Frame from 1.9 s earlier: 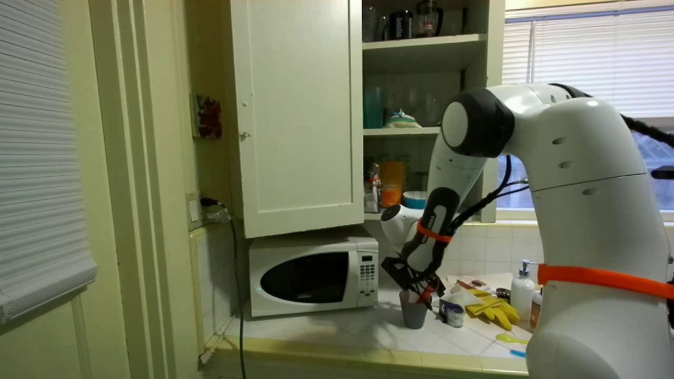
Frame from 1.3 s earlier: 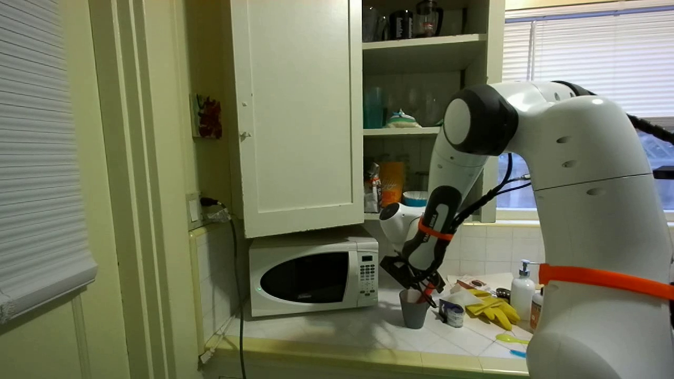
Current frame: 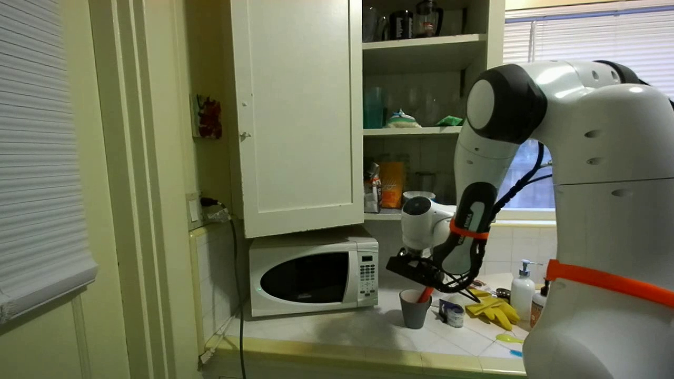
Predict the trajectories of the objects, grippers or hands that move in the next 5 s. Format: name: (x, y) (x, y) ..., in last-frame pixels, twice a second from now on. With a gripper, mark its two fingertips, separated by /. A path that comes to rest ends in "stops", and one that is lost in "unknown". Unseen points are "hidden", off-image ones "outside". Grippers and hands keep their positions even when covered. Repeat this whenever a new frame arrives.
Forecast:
gripper: (432, 284)/(407, 274) (444, 281)/(417, 276) (446, 283)/(420, 281) (447, 283)/(421, 280) (448, 289)/(423, 291) (452, 289)/(429, 294) (449, 281)/(427, 286) (446, 285)/(425, 291) (437, 284)/(423, 289) (431, 286)/(421, 289) (424, 283)/(420, 284)

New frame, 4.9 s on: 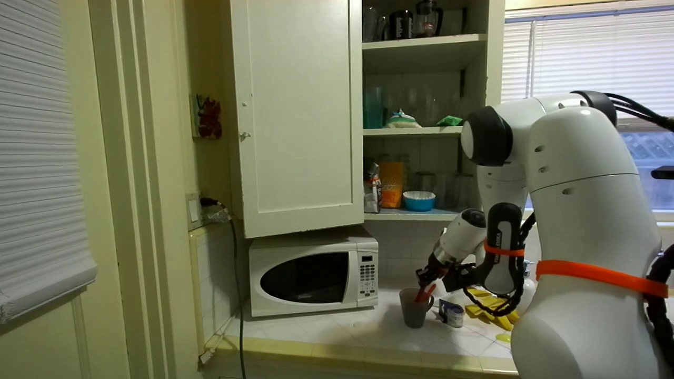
gripper: (426, 284)/(420, 286) (424, 282)/(420, 283) (429, 283)/(417, 286) (436, 285)/(415, 289) (439, 291)/(422, 295) (439, 282)/(420, 288) (438, 289)/(423, 296) (436, 285)/(423, 292) (432, 288)/(424, 293) stops

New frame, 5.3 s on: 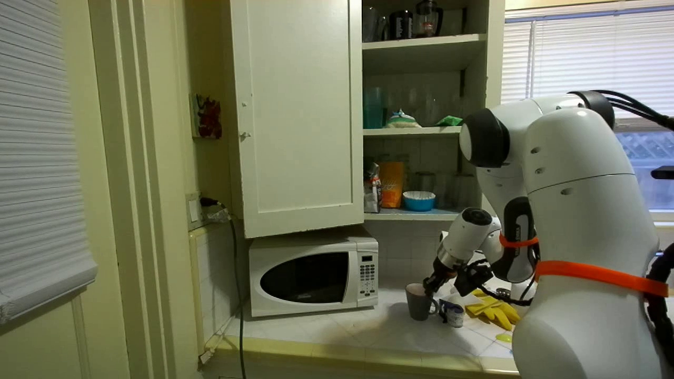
gripper: (433, 291)/(427, 295) (440, 281)/(424, 291) (441, 274)/(425, 285) (441, 278)/(426, 290) (439, 277)/(425, 289) (439, 283)/(428, 294) (438, 285)/(429, 294) (435, 288)/(430, 293) stops

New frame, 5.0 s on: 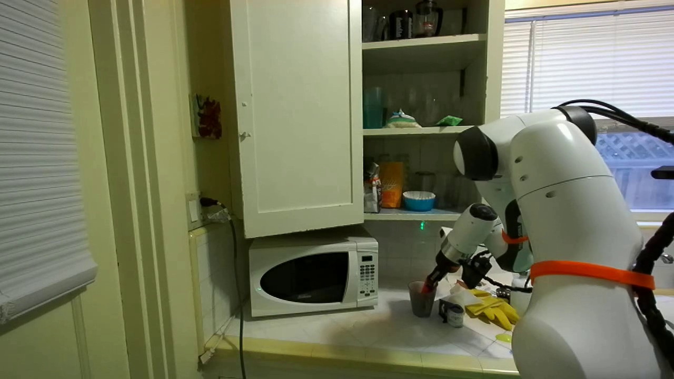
red plastic scoop: (427, 288) (422, 281) (418, 275) (419, 270) (419, 262) (417, 251) (412, 245) (407, 238) (407, 230) (407, 223) (402, 216)
gripper: (431, 287)/(429, 288) (425, 278)/(424, 279) (423, 270)/(421, 271) (425, 265)/(423, 266) (425, 257)/(423, 258) (421, 246)/(418, 247) (415, 240)/(412, 241) (411, 233)/(408, 235) (412, 225)/(410, 226) (411, 218)/(408, 219) (405, 210)/(402, 211)

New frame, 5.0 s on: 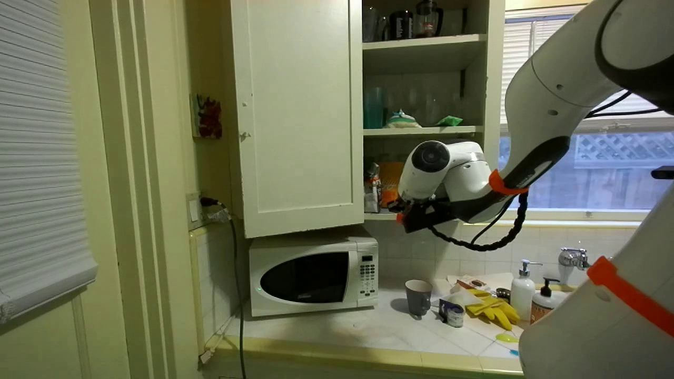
red plastic scoop: (402, 216) (398, 214) (398, 210) (402, 204) (407, 199) (411, 196) (416, 195) (420, 194) (419, 193) (417, 194) (414, 195)
gripper: (405, 210)/(402, 211) (400, 210)/(397, 211) (400, 206)/(397, 207) (403, 198)/(400, 199) (411, 186)/(408, 187) (423, 181)/(419, 182) (424, 180)/(421, 180) (423, 182)/(420, 182) (424, 187)/(421, 188) (422, 190)/(419, 191) (423, 191)/(413, 194)

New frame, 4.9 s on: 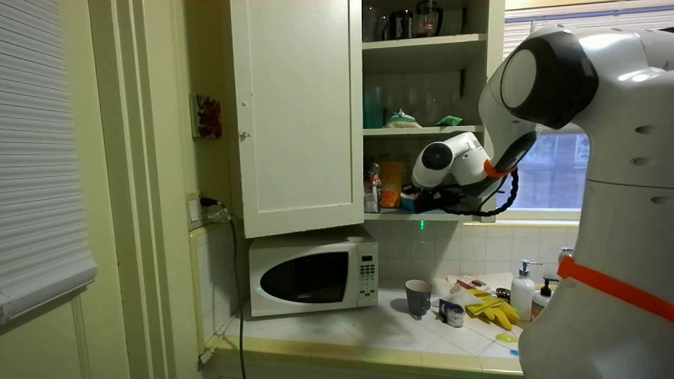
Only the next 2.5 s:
gripper: (422, 191)/(414, 193) (424, 188)/(404, 194) (421, 196)/(398, 201) (423, 197)/(399, 201) (435, 207)/(409, 207) (444, 215)/(417, 213)

